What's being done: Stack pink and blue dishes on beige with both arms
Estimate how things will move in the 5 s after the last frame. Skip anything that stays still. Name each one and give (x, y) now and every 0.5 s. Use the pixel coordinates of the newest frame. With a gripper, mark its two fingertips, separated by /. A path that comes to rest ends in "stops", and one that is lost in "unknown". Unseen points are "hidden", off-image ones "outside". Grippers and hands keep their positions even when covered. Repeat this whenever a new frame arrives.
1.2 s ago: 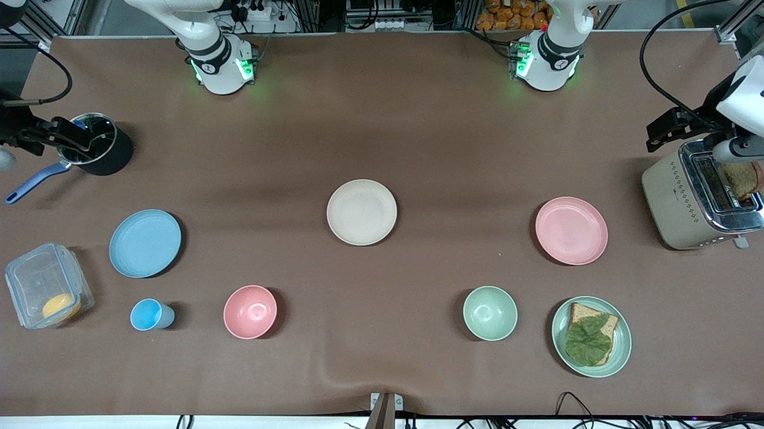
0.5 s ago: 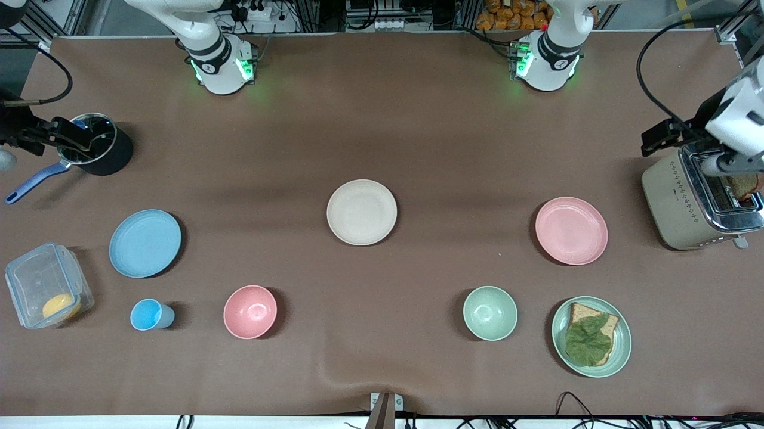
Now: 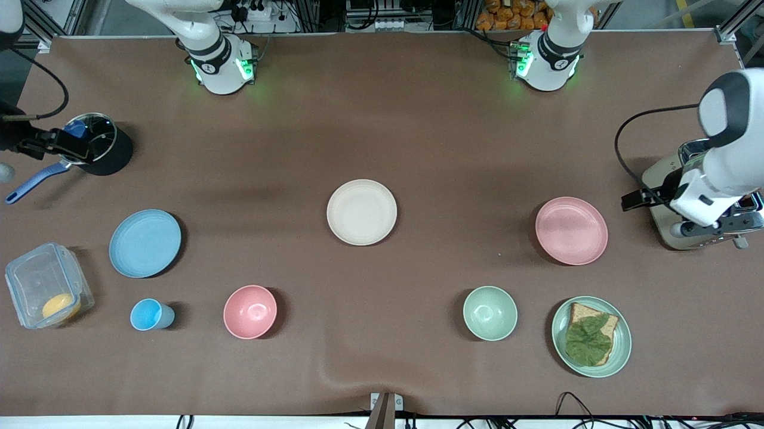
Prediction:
pink plate: (571, 230) (571, 230) (571, 230) (571, 230) (569, 231) (557, 228) (539, 222) (484, 213) (413, 206) (374, 204) (365, 206)
blue plate: (144, 243) (144, 243) (144, 243) (144, 243) (144, 243) (145, 242) (146, 240) (146, 240) (150, 234) (179, 224) (223, 214)
robot's left gripper: (624, 208)/(662, 203) (607, 215)/(638, 207) (593, 223)/(622, 216) (589, 224)/(612, 219) (592, 224)/(604, 221) (597, 224)/(599, 224) (592, 222)/(593, 222) (525, 206)/(527, 206) (434, 195)/(436, 195) (405, 193)/(406, 192) (393, 195)/(395, 194)
robot's right gripper: (45, 156)/(90, 161) (62, 190)/(98, 196) (84, 225)/(114, 228) (101, 230)/(129, 233) (104, 230)/(132, 233) (107, 231)/(132, 234) (118, 234)/(123, 234) (115, 237)/(118, 237) (103, 232)/(105, 232) (141, 225)/(142, 225) (212, 216)/(214, 215)

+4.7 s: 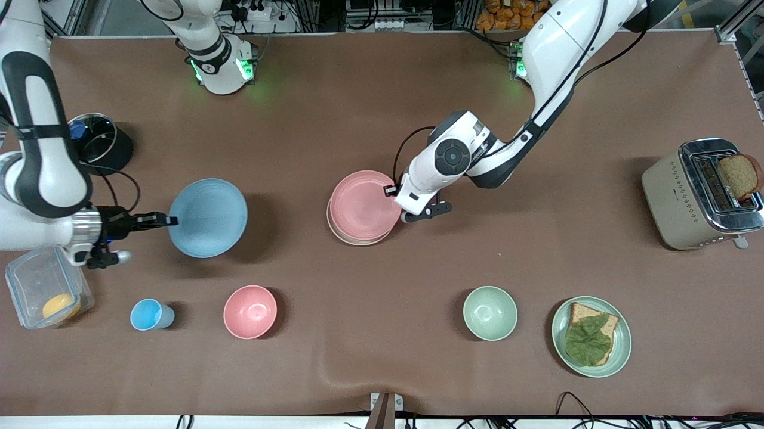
blue plate: (208, 218) (238, 210) (268, 201) (299, 196) (330, 198) (352, 201) (364, 200) (363, 204) stops
robot's left gripper: (397, 193)/(399, 192) (391, 196)/(393, 196) (391, 199)/(396, 198) (404, 217)/(432, 208) (535, 204)/(577, 193) (610, 167)/(659, 155) (638, 160)/(689, 155) (639, 157)/(690, 152) stops
robot's right gripper: (173, 221)/(174, 221) (237, 211)/(238, 210) (253, 201)/(254, 201) (256, 200)/(258, 200) (301, 197)/(302, 196) (320, 197)/(321, 197) (331, 196)/(333, 196) (328, 196)/(336, 197) (302, 196)/(327, 199) (207, 208)/(235, 208) (131, 189)/(170, 181)

